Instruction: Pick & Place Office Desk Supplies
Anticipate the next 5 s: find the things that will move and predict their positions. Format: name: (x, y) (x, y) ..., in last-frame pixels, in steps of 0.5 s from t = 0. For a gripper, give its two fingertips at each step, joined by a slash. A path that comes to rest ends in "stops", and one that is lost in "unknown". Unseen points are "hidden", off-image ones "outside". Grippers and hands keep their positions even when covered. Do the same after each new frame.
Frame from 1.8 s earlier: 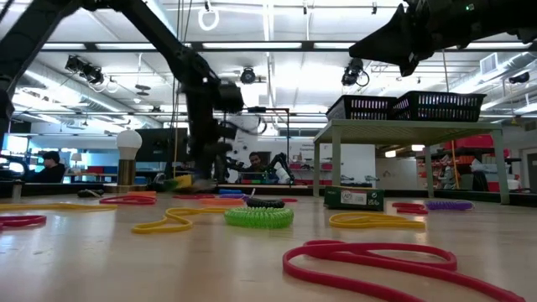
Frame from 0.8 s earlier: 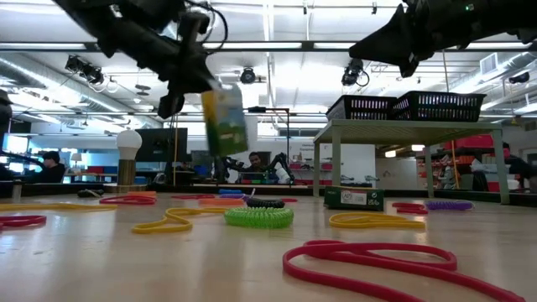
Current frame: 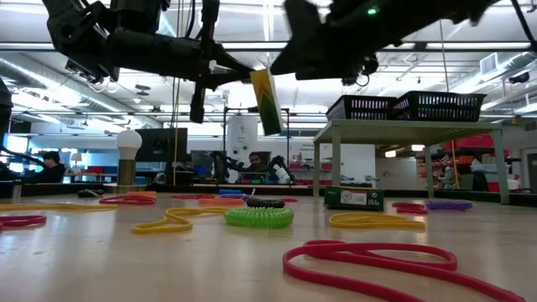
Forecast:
yellow and green crayon box: (267, 101) (270, 92) (277, 71) (275, 39) (261, 30) (264, 46) (282, 81) (288, 67) (295, 53) (331, 39) (351, 86)
robot's left gripper: (257, 72)/(257, 72) (259, 61)/(259, 61) (259, 54)/(260, 44) (237, 47)/(233, 25) (248, 40)/(241, 22) (244, 63)/(242, 57) (273, 85)/(273, 81) (281, 75)/(282, 71) (282, 61)/(283, 56) (247, 46)/(247, 34) (236, 44)/(231, 35)
robot's right gripper: (271, 71)/(296, 77) (252, 84)/(284, 82) (269, 67)/(279, 66) (279, 12)/(286, 20) (269, 4)/(272, 16) outside/(299, 21) (299, 14)/(303, 35) (299, 43)/(301, 57) (302, 47)/(302, 53) (334, 33)/(334, 36) (351, 83)/(349, 84)

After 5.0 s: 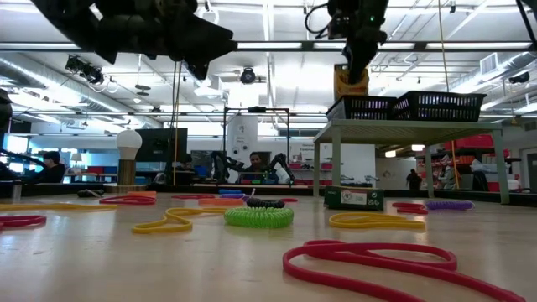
yellow and green crayon box: (351, 86) (352, 97) (349, 96) (351, 100) stops
purple spiral hair tie: (449, 205) (449, 205) (449, 205) (449, 205) (449, 205) (449, 205) (449, 205) (449, 205) (449, 205) (449, 205) (431, 175)
robot's left gripper: (236, 44)/(231, 35) (234, 45)/(231, 39) (234, 46)/(231, 39) (234, 46)/(231, 38) (234, 46)/(231, 38) (234, 49)/(231, 42) (234, 67)/(233, 62) (207, 78)/(206, 77) (203, 92)/(203, 91) stops
robot's right gripper: (351, 83)/(349, 84) (352, 96)/(350, 96) (349, 96)/(346, 96) (349, 96)/(347, 96) (349, 96)/(345, 95) (346, 95)/(343, 92) (356, 58)/(355, 54) (391, 57)/(390, 57) (416, 143)/(417, 145) (442, 195)/(441, 193) (438, 208)/(438, 207)

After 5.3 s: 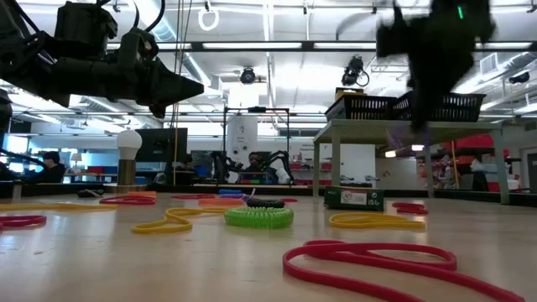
purple spiral hair tie: (409, 136) (426, 118) (443, 101) hidden hidden hidden hidden hidden hidden hidden hidden
yellow rubber band: (375, 221) (375, 221) (375, 221) (375, 221) (375, 221) (375, 221) (375, 221) (374, 219) (370, 177) (362, 115) (353, 40)
robot's right gripper: (413, 128)/(413, 129) (409, 57)/(409, 57) (441, 96)/(442, 96) (438, 97)/(445, 95) (400, 67)/(400, 67) (382, 86)/(382, 88) (371, 172)/(362, 173) (368, 215)/(359, 212) (367, 220)/(366, 219) (342, 95)/(342, 95) (349, 32)/(350, 32)

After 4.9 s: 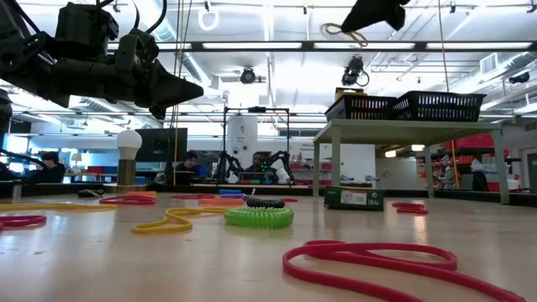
yellow rubber band: (345, 34) (378, 58) hidden hidden hidden hidden hidden hidden hidden hidden hidden
robot's left gripper: (203, 91)/(203, 90) (203, 91)/(203, 90) (203, 91)/(203, 90) (202, 99)/(201, 98) (203, 93)/(202, 92) (202, 91)/(201, 90) (201, 97)/(200, 96) (204, 120)/(203, 118) (144, 169)/(141, 164) (80, 191)/(62, 187) (111, 185)/(101, 186)
robot's right gripper: (344, 31)/(345, 31) (390, 69)/(390, 69) (401, 111)/(403, 111) (402, 100)/(414, 97) (399, 113)/(402, 113) (389, 91)/(399, 92) (361, 54)/(362, 55) (353, 37)/(353, 37) (353, 37)/(354, 39) stops

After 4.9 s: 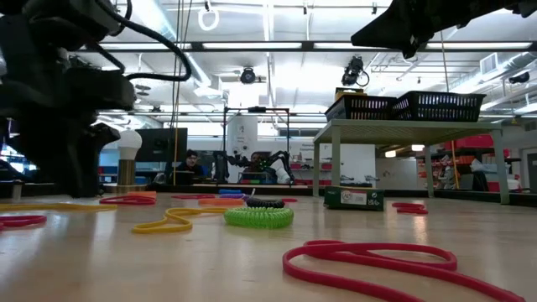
red rubber band: (128, 200) (128, 200) (128, 200) (148, 192) (185, 175) (223, 156) (259, 139) (263, 132) (265, 134) (269, 166) hidden
robot's left gripper: (95, 193)/(82, 194) (142, 181)/(137, 183) (135, 192)/(127, 194) (134, 197)/(133, 197) (206, 139)/(206, 139) (244, 128)/(244, 128) (255, 125)/(255, 125) (254, 123)/(254, 122) (254, 122)/(254, 121) (234, 117)/(232, 110) (186, 78)/(182, 69)
robot's right gripper: (352, 40)/(352, 42) (352, 40)/(352, 42) (352, 40)/(352, 42) (352, 40)/(352, 42) (346, 55)/(346, 56) (302, 91)/(302, 98) (262, 111)/(268, 125) (263, 121)/(267, 128) (264, 121)/(264, 122) (265, 118)/(265, 118) (309, 40)/(309, 40)

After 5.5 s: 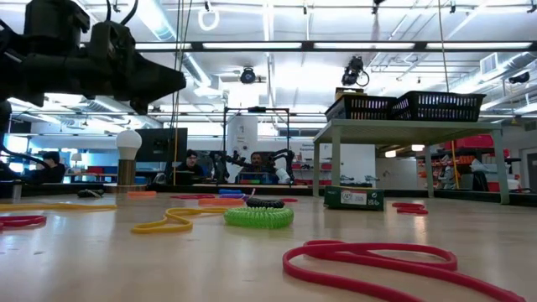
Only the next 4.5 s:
robot's right gripper: (376, 4)/(376, 4) (393, 63)/(393, 63) (391, 101)/(395, 101) (379, 87)/(396, 88) (381, 56)/(381, 57) (355, 65)/(356, 66) (509, 119)/(510, 120) outside outside outside

